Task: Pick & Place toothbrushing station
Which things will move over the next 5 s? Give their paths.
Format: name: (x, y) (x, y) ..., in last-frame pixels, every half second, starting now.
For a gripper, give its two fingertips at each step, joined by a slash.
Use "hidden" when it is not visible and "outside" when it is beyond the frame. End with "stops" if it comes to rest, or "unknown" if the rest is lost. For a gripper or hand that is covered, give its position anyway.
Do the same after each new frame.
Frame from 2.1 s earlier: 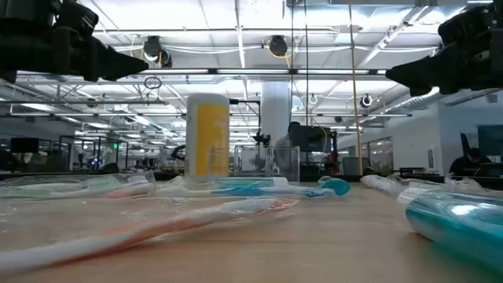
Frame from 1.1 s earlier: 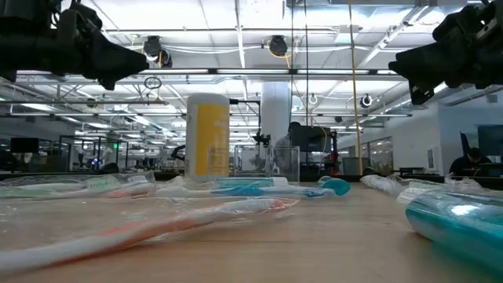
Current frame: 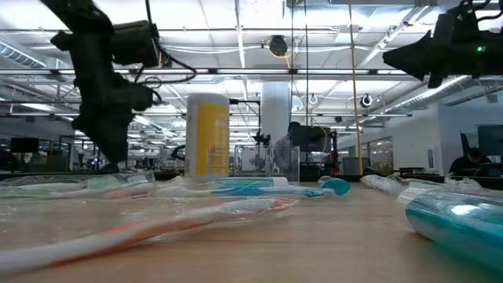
wrapped purple toothbrush: (90, 183) (96, 179) (101, 174) (184, 111) (214, 113) (231, 125) (226, 139) (225, 142) (227, 142) (232, 142) (233, 141)
robot's left gripper: (115, 164)/(121, 162) (116, 188)/(123, 188) (120, 187)/(121, 187) (211, 93)/(212, 93) (238, 53)/(238, 52) (236, 98)/(237, 98) (233, 115)/(236, 115) (229, 116)/(234, 116) (219, 84)/(230, 85) (222, 33)/(230, 26) (256, 42)/(260, 36)
robot's right gripper: (381, 72)/(382, 75) (380, 80)/(381, 83) (380, 81)/(381, 84) (380, 83)/(381, 86) (379, 89)/(380, 92) (379, 89)/(380, 91) (379, 89)/(380, 91) (379, 90)/(380, 92) (378, 94)/(379, 96) stops

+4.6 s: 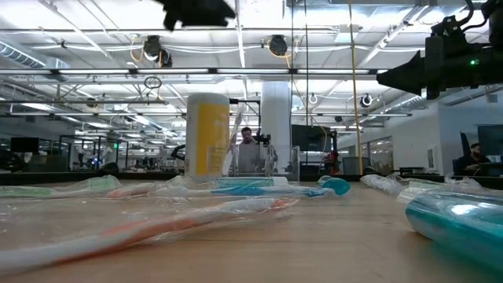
small teal mouthwash bottle: (252, 184) (252, 184) (252, 184) (252, 184) (252, 184) (253, 183) (253, 176) (253, 135) (251, 89) (244, 65) (233, 53)
robot's left gripper: (230, 22)/(237, 14) (259, 64)/(263, 60) (250, 154)/(251, 157) (248, 176)/(249, 181) (242, 193)/(243, 197) (242, 193)/(245, 193) (242, 189)/(245, 190) (245, 144)/(247, 145) (244, 87)/(250, 86) (241, 79)/(247, 78) (221, 35)/(225, 31)
robot's right gripper: (378, 94)/(379, 96) (378, 94)/(379, 96) (378, 94)/(379, 96) (378, 94)/(379, 96) (377, 95)/(379, 97) (377, 95)/(379, 97) (377, 95)/(379, 97) (377, 86)/(378, 89) (379, 24)/(377, 29) outside outside

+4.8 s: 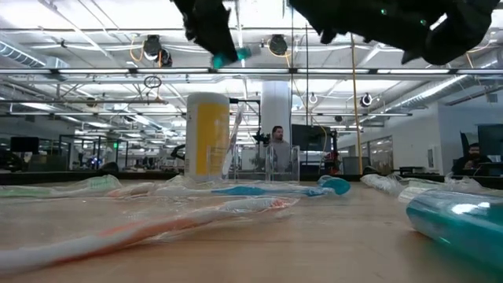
small teal mouthwash bottle: (236, 56) (228, 48) (223, 46) (224, 50) (224, 50) (223, 51) (228, 60) (241, 65) (244, 19) (247, 101) (253, 122)
robot's left gripper: (230, 61)/(235, 59) (220, 39)/(222, 33) (225, 57)/(225, 50) (224, 59)/(224, 53) (224, 59)/(224, 53) (224, 59)/(224, 53) (226, 58)/(226, 50) (201, 64)/(203, 60) (173, 43)/(176, 35) stops
robot's right gripper: outside (269, 15)/(269, 25) (245, 23)/(239, 37) (238, 23)/(235, 35) (239, 30)/(236, 38) (239, 34)/(237, 39) (242, 42)/(240, 48) (257, 44)/(254, 50) (255, 3)/(252, 10) (254, 85)/(253, 89) (262, 107)/(261, 109)

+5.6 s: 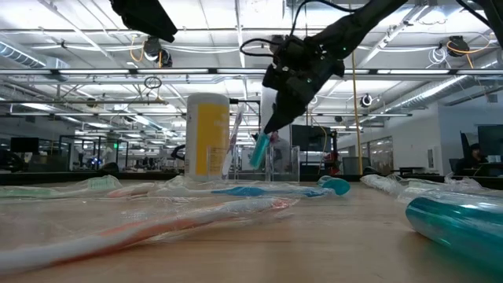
wrapped purple toothbrush: (233, 141) (239, 141) (249, 141) stops
small teal mouthwash bottle: (261, 147) (268, 153) (281, 159) stops
clear acrylic toothbrush holder: (254, 164) (262, 164) (274, 164) stops
wrapped blue toothbrush: (383, 185) (383, 185) (383, 185) (383, 185) (383, 185) (383, 185) (383, 185) (383, 185) (383, 184) (368, 165) (329, 119)
robot's left gripper: (175, 41)/(177, 33) (174, 41)/(177, 33) (174, 41)/(177, 33) (174, 41)/(177, 33) (174, 41)/(177, 33) (174, 41)/(177, 34) (180, 56)/(182, 51) (183, 54)/(186, 49) stops
robot's right gripper: (265, 131)/(264, 132) (272, 137)/(271, 138) (288, 145)/(287, 147) (281, 144)/(280, 145) (275, 140)/(274, 141) (273, 128)/(272, 127) (328, 109)/(331, 114) (368, 160)/(376, 157) (368, 181)/(378, 180) (371, 181)/(372, 180) (324, 97)/(324, 97)

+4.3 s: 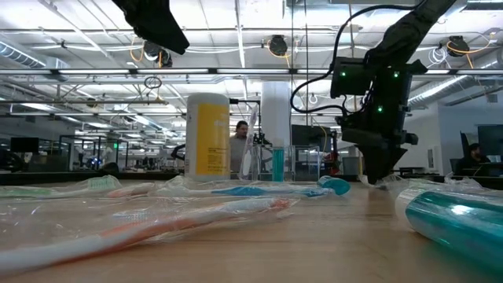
wrapped blue toothbrush: (384, 184) (345, 137) (307, 92) (289, 99) (288, 119) (295, 125) (304, 136) (307, 138) (304, 141) (301, 144) (301, 144)
robot's right gripper: (373, 182)/(378, 181) (344, 146)/(344, 146) (312, 53)/(312, 53) (286, 81)/(286, 81) (285, 92)/(285, 92) (291, 100)/(291, 100) (304, 111)/(304, 111) (311, 114)/(311, 114) (308, 114)/(313, 112) (302, 103)/(311, 100) (343, 125)/(349, 121)

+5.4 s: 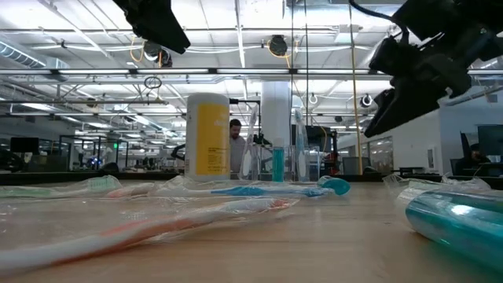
wrapped green toothbrush: (53, 189) (53, 189) (53, 189) (54, 189) (80, 166) (142, 109) (188, 82) (214, 91) (229, 119) (232, 137) (232, 141)
robot's left gripper: (185, 52)/(190, 47) (175, 87)/(174, 74) (88, 145)/(94, 140) (65, 191)/(71, 198) (79, 191)/(79, 193) (160, 97)/(160, 97) (200, 31)/(201, 31) (237, 58)/(237, 58) (240, 92)/(241, 92) (227, 110)/(228, 110) (231, 116)/(232, 116)
robot's right gripper: (374, 130)/(367, 133) (350, 106)/(342, 108) (340, 96)/(334, 99) stops

